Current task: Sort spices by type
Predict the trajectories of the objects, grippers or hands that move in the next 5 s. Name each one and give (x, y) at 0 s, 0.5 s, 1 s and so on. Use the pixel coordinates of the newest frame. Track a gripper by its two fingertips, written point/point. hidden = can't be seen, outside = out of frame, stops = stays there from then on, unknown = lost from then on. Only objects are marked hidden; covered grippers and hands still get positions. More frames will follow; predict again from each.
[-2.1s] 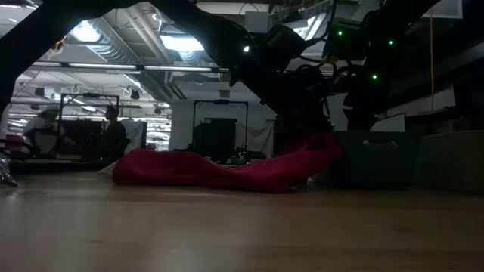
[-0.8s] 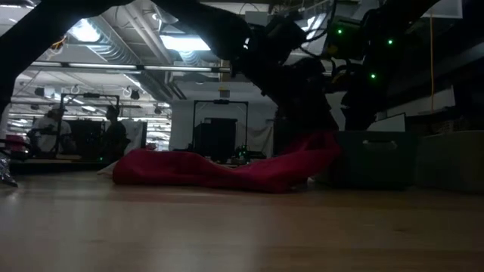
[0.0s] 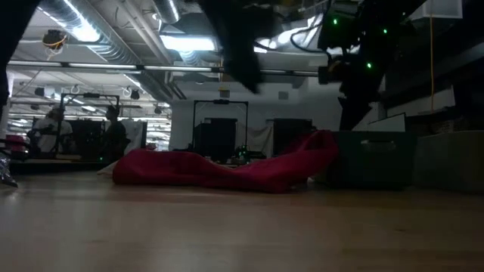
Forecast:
orange spice packet: (4, 171) (4, 171) (4, 171) (4, 171) (7, 169) (104, 149) (253, 85) (295, 48) (297, 40) (293, 39) (289, 39)
robot's left gripper: (260, 94)/(264, 86) (129, 77)/(127, 64) (7, 107)/outside outside outside (116, 160)/(116, 160) (294, 54)/(296, 48) (312, 25)/(314, 20) (312, 13)/(313, 9) outside outside
robot's right gripper: (342, 140)/(344, 138) (336, 127)/(336, 128) (354, 118)/(346, 121) (367, 113)/(356, 117) (363, 96)/(352, 103) (376, 43)/(351, 55) outside outside outside outside (304, 17)/(284, 4)

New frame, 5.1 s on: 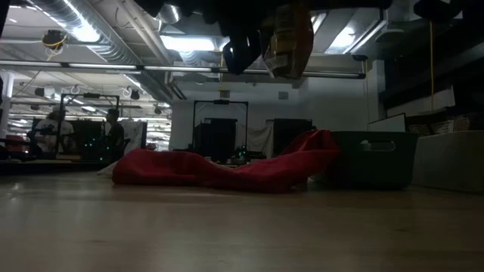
orange spice packet: (288, 39) (297, 56) (315, 72) (372, 83) (418, 98) (449, 119) hidden hidden hidden hidden hidden
robot's left gripper: outside (296, 26)/(298, 10) (278, 58)/(281, 28) (259, 84)/(261, 61) (261, 82)/(260, 61) (261, 83)/(261, 62) (257, 83)/(256, 63) (144, 61)/(144, 39) outside outside outside
robot's right gripper: (301, 19)/(286, 9) (295, 20)/(289, 16) (318, 55)/(312, 52) (368, 66)/(363, 64) (433, 82)/(429, 81) (456, 104)/(452, 102) (471, 124)/(467, 122) outside/(470, 121) outside/(466, 120) stops

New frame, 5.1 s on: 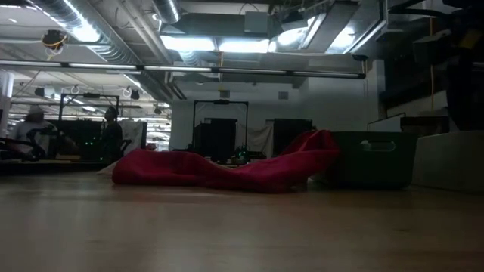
robot's right gripper: outside/(464, 121) outside/(464, 121) outside/(464, 121) outside/(464, 121) outside/(469, 122) outside/(469, 122) outside/(468, 122) (474, 131)/(449, 126) (433, 109)/(414, 114) (414, 89)/(397, 101) (414, 89)/(397, 101)

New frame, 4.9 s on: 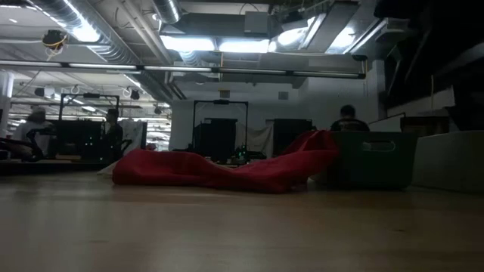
large clear spice bottle: hidden hidden hidden hidden hidden (189, 66) (255, 57) (295, 62) (314, 63) (325, 57) (333, 48)
robot's left gripper: outside outside outside outside outside (167, 75)/(181, 43) (252, 72)/(260, 45) (287, 78)/(295, 48) (301, 74)/(310, 44) (308, 65)/(318, 34) (316, 48)/(326, 18)
robot's right gripper: (414, 89)/(397, 101) (414, 89)/(397, 101) (414, 89)/(397, 101) (414, 89)/(397, 101) (412, 89)/(395, 100) (405, 81)/(388, 95) (340, 32)/(330, 58) (321, 19)/(307, 54) (342, 50)/(322, 85) (368, 51)/(341, 86) (359, 49)/(335, 83)

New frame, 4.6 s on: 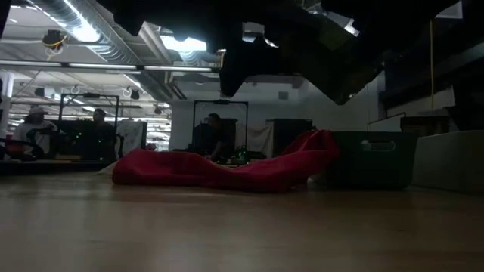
large clear spice bottle: (327, 56) (334, 47) (339, 35) (344, 24) (345, 24) (346, 28) (332, 48) (304, 86) (305, 86) (308, 83) (320, 83)
robot's left gripper: (310, 62)/(319, 32) (317, 44)/(327, 14) (320, 35)/(330, 4) (322, 21)/outside (324, 16)/outside (320, 26)/outside (317, 38)/(324, 7) (288, 90)/(294, 67) (291, 85)/(298, 61) (293, 81)/(300, 56) (293, 82)/(301, 53)
robot's right gripper: (368, 52)/(341, 86) (356, 46)/(333, 81) (349, 39)/(327, 74) (370, 12)/(343, 52) (355, 20)/(334, 57) (368, 16)/(343, 57) (372, 26)/(344, 75) (346, 7)/(317, 56) (293, 17)/(281, 56) (283, 29)/(273, 65) (286, 26)/(276, 59)

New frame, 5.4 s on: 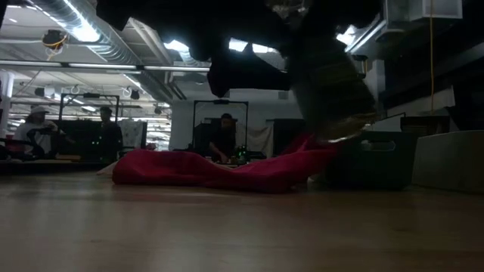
large clear spice bottle: (330, 83) (430, 47) hidden hidden hidden hidden hidden hidden hidden hidden hidden
robot's left gripper: (292, 85)/(301, 51) (283, 103)/(289, 82) (285, 107)/(294, 87) (292, 96)/(304, 71) (299, 85)/(311, 57) (299, 85)/(311, 57) (299, 85)/(311, 57) (299, 85)/(311, 57) (282, 8)/outside outside outside
robot's right gripper: (304, 26)/(292, 61) outside/(372, 30) outside outside outside outside outside outside outside outside outside

